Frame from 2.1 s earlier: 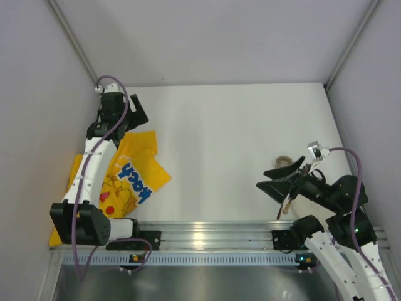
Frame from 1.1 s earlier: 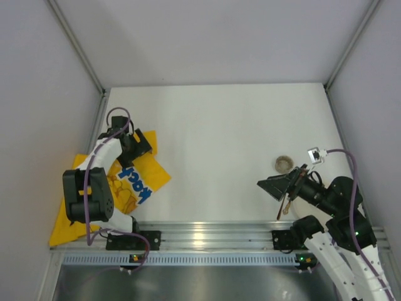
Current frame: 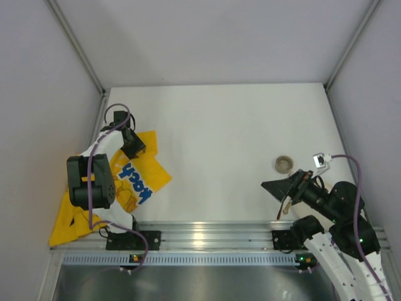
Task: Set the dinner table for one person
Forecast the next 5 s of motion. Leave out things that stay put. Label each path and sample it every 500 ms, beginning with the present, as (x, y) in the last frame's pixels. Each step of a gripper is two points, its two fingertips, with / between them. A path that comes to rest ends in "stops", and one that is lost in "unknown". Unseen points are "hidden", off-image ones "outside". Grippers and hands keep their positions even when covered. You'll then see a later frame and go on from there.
yellow Pikachu placemat: (105, 186) (107, 186) (107, 186) (107, 186) (116, 182) (153, 168) (186, 156) (187, 155) (195, 149) (206, 144) (206, 144)
robot's left gripper: (138, 157)/(144, 151) (149, 160)/(149, 160) (128, 148)/(145, 136) (134, 163)/(151, 154) (150, 157)/(150, 157) (208, 139)/(218, 139) (209, 130)/(229, 130) (167, 155)/(187, 153) (179, 147)/(198, 146) (190, 141)/(208, 143) (181, 136)/(201, 135)
robot's right gripper: (263, 182)/(273, 182) (263, 182)/(274, 181) (263, 184)/(274, 184) (267, 186)/(280, 184) (269, 188)/(283, 185) (271, 189)/(286, 186) (274, 188)/(290, 187) (258, 186)/(275, 187) (257, 181)/(275, 183) (266, 166)/(288, 171) (283, 155)/(305, 166)

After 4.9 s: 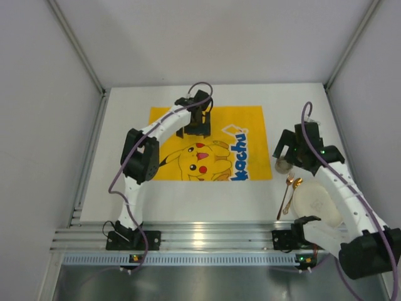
small grey-brown cup: (284, 164) (284, 164) (281, 135) (278, 106) (255, 102) (247, 117) stops
robot's left gripper: (183, 137)/(203, 137) (168, 154)/(189, 152) (166, 157)/(187, 155) (159, 162)/(182, 160) (169, 163)/(190, 163) (172, 160)/(193, 157) (182, 159)/(203, 157) (174, 173)/(196, 172) (171, 173)/(192, 173) stops
robot's right gripper: (277, 154)/(299, 163) (292, 159)/(312, 170) (291, 167)/(293, 168) (290, 113)/(290, 113) (256, 113)/(256, 113) (247, 108)/(266, 114) (278, 129)/(299, 138) (277, 188)/(284, 192) (280, 184)/(288, 188) (282, 169)/(290, 172) (286, 177)/(295, 180)

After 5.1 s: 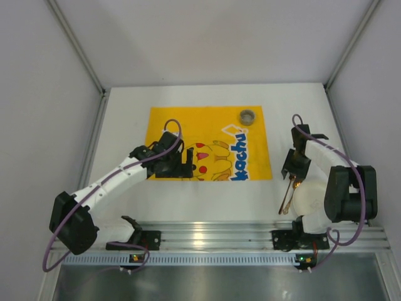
copper fork: (287, 191) (287, 190) (281, 179) (264, 148) (252, 136) (224, 133) (167, 133) (167, 141) (165, 145) stops
robot's left gripper: (171, 176)/(192, 176) (169, 177)/(191, 176) (181, 175)/(201, 175) (224, 160)/(237, 164) (240, 164)/(242, 164) (215, 159)/(215, 159) (175, 157)/(175, 157) (172, 155)/(172, 155) (166, 163)/(168, 160) (156, 167)/(169, 155) (146, 155)/(161, 144)
robot's right gripper: (286, 178)/(294, 182) (288, 184)/(291, 185) (287, 167)/(287, 167) (264, 146)/(264, 146) (255, 134)/(255, 134) (239, 122)/(255, 136) (238, 123)/(254, 138) (243, 132)/(259, 146) (251, 139)/(267, 152) (269, 149)/(289, 162) (289, 166)/(309, 178)

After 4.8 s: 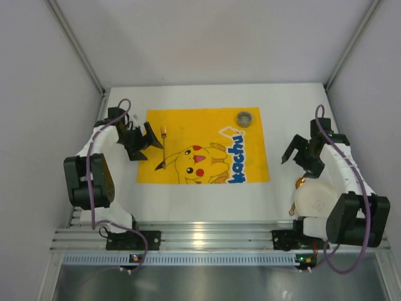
gold spoon: (296, 196) (297, 195) (298, 191) (298, 188) (284, 175) (264, 172) (259, 174) stops
cream round plate: (321, 203) (321, 202) (322, 195) (321, 190) (303, 174) (292, 167) stops
robot's right gripper: (284, 163)/(304, 176) (292, 174)/(313, 184) (295, 179)/(304, 184) (299, 180)/(300, 180) (281, 159)/(282, 160) (262, 154)/(272, 160) (254, 148)/(272, 158) (259, 175)/(265, 178) (260, 183)/(265, 185) (255, 182)/(260, 183) (254, 177)/(258, 178)

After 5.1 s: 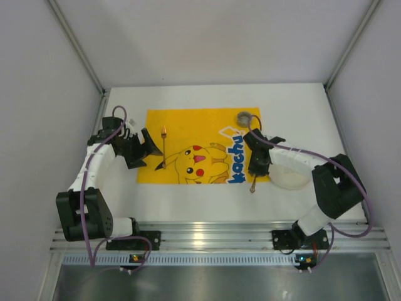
gold spoon: (256, 174) (257, 174) (257, 174) (257, 175) (258, 176) (256, 168) (247, 156) (237, 148) stops
cream round plate: (290, 168) (290, 168) (290, 168) (290, 168) (290, 168) (290, 168) (290, 168) (290, 168) (290, 168) (290, 168) (281, 155)
robot's right gripper: (253, 175)/(256, 176) (253, 171)/(256, 171) (256, 168)/(259, 168) (258, 172)/(260, 173) (259, 172)/(259, 172) (260, 168)/(261, 168) (242, 150)/(242, 150) (235, 145)/(236, 145) (241, 150)/(254, 150) (264, 164)/(275, 164) (273, 167)/(273, 167)

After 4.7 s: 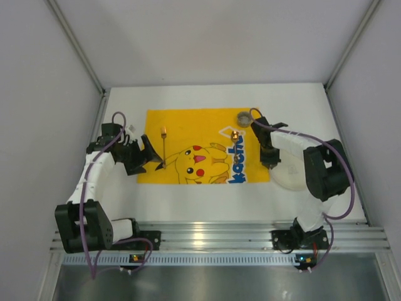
cream round plate: (292, 169) (272, 143) (220, 149) (204, 149) (202, 146) stops
robot's left gripper: (146, 170)/(162, 161) (146, 172)/(162, 163) (138, 169)/(155, 160) (137, 172)/(155, 163) (137, 173)/(155, 164) (139, 170)/(156, 160) (139, 151)/(157, 148) (137, 150)/(154, 149) (134, 148)/(153, 147) stops
robot's right gripper: (270, 167)/(271, 167) (265, 150)/(266, 150) (183, 146)/(183, 146) (184, 153)/(184, 153) (169, 146)/(188, 144) (191, 99)/(214, 95) (244, 140)/(267, 135) (263, 147)/(287, 146) (266, 154)/(291, 152) (270, 168)/(293, 163) (280, 151)/(302, 150)

